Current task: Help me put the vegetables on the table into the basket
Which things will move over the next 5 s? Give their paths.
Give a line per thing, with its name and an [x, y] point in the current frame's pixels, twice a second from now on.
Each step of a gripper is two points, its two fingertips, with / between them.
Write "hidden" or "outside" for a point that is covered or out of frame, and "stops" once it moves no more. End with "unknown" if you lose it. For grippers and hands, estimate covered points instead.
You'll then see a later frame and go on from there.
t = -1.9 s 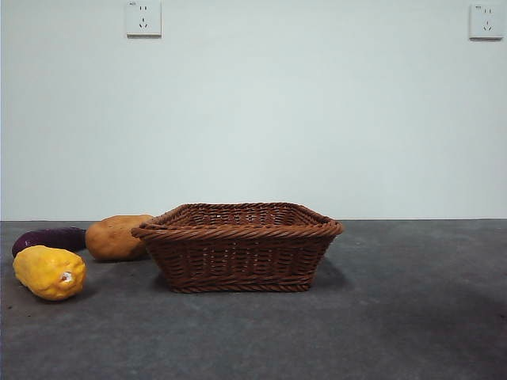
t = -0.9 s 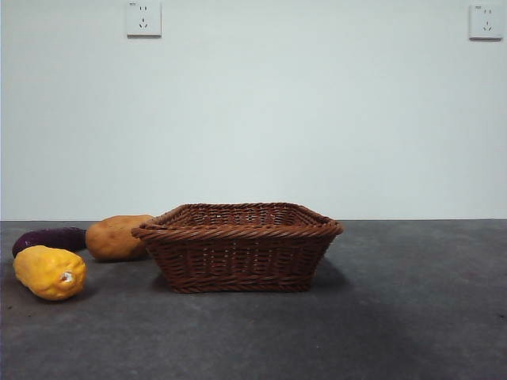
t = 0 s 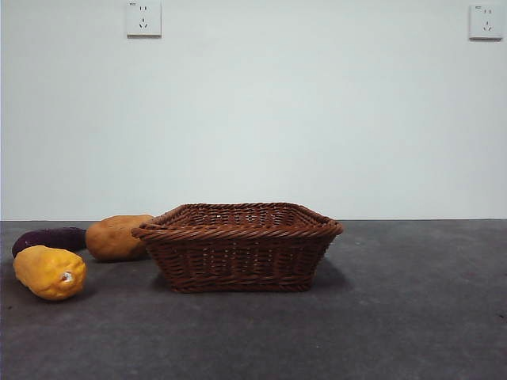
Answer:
brown wicker basket: [238, 247] [238, 247] [238, 247] [238, 247] [250, 247] [291, 133] [338, 23] [365, 0] [366, 0] [364, 13] [344, 93]
bumpy yellow squash: [50, 272] [50, 272] [50, 272] [50, 272] [50, 272] [50, 272] [50, 272] [50, 272] [48, 273] [44, 229] [42, 34]
left gripper: outside outside outside outside outside outside [2, 194]/[73, 171] [3, 258]/[100, 238] [9, 274]/[86, 269] [21, 228]/[76, 233] [20, 44]/[74, 43]
right gripper: outside outside [307, 109]/[363, 143] [290, 193]/[334, 210] [289, 227]/[308, 231] [320, 118]/[328, 118] [343, 25]/[351, 26] outside outside outside [363, 69]/[373, 69]

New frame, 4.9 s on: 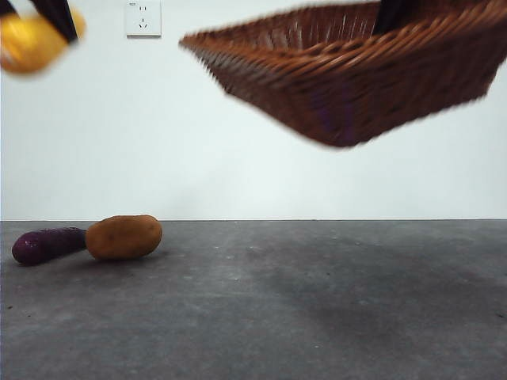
brown wicker basket: [355, 67] [304, 189] [286, 196] [298, 191] [317, 164] [349, 75] [354, 39] [356, 48] [367, 68] [347, 132] [327, 178]
bumpy yellow squash: [38, 40] [62, 12] [289, 140] [294, 162] [308, 156] [341, 68] [346, 32] [350, 43] [357, 68] [336, 133] [305, 179]
brown potato: [124, 237] [124, 237] [124, 237] [124, 237] [124, 237] [124, 237] [124, 237] [124, 238] [121, 178] hidden [288, 146]
left gripper: [20, 44]/[74, 43] outside [257, 150]/[313, 122] [237, 137]/[304, 76] [192, 126]/[244, 59] [110, 139]/[91, 127] [134, 199]/[112, 189] [137, 237]/[120, 227] [136, 180]/[120, 171] outside [314, 158]/[273, 149]
right gripper: [371, 44]/[380, 45] [334, 162]/[343, 162] [325, 165]/[334, 165] [334, 161]/[343, 161] [349, 136]/[357, 136] [372, 67]/[382, 68] outside outside [394, 54]/[404, 55] [365, 104]/[375, 105] [347, 137]/[357, 138]

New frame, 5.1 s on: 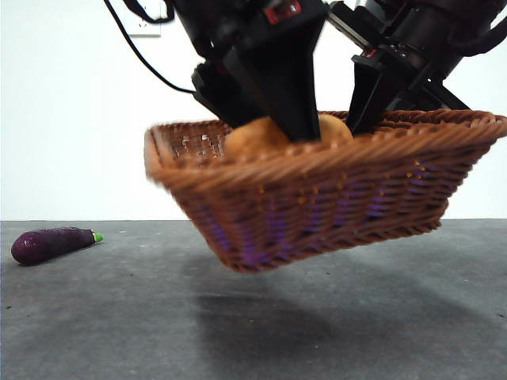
brown wicker basket: [323, 187] [323, 182] [319, 173] [315, 165] [318, 166] [322, 205] [281, 231] [282, 233] [285, 230] [284, 228] [287, 189]
bumpy yellow squash: [297, 188] [299, 185] [298, 175] [295, 166] [296, 169] [294, 208] [255, 229] [252, 230] [253, 226] [253, 225] [269, 191]
brown potato: [288, 146] [284, 145] [280, 137] [277, 128] [279, 131] [284, 167] [245, 186] [245, 188] [247, 185] [246, 184] [259, 156]
purple eggplant: [55, 245] [55, 245] [55, 245] [55, 245] [58, 245] [65, 65] [151, 95] [189, 134] [225, 161] [224, 179] [245, 159]
left gripper: [314, 158]/[273, 149] [221, 117]/[206, 109] [34, 83]/[102, 84] [12, 229]/[76, 232] [30, 245]/[58, 253] [39, 64]/[62, 75] [109, 96]/[127, 109] [145, 145]/[160, 142] [166, 142]/[181, 131] [117, 64]/[144, 52] outside
right gripper: [345, 141]/[355, 142] [344, 141]/[354, 142] [340, 134]/[350, 135] [338, 127]/[347, 128] [339, 131]/[349, 131] [342, 168]/[351, 169] [309, 182]/[319, 183] [308, 183]/[318, 183] [311, 179]/[320, 180] [310, 179]/[319, 180] [320, 157]/[329, 158]

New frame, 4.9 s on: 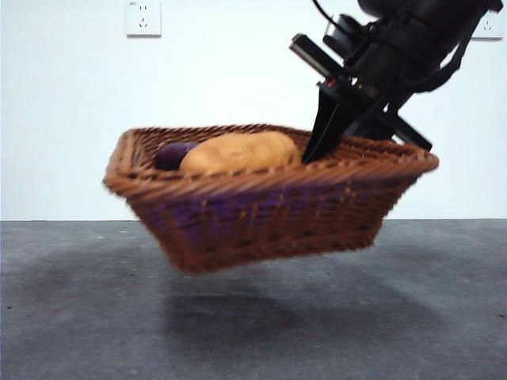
brown wicker basket: [269, 196] [414, 146] [415, 223] [414, 247] [415, 251] stops
bumpy yellow squash: [250, 196] [403, 154] [409, 232] [410, 252] stops
brown potato: [240, 161] [392, 123] [401, 202] [402, 225] stops
purple eggplant: [228, 163] [361, 134] [372, 207] [375, 226] stops
right gripper: [303, 163]/[312, 164] [441, 115]/[448, 116] [444, 200]/[452, 201] [447, 228]/[455, 229] [442, 230]/[476, 236] [459, 82]/[501, 97] outside outside outside outside [502, 32]/[505, 51]

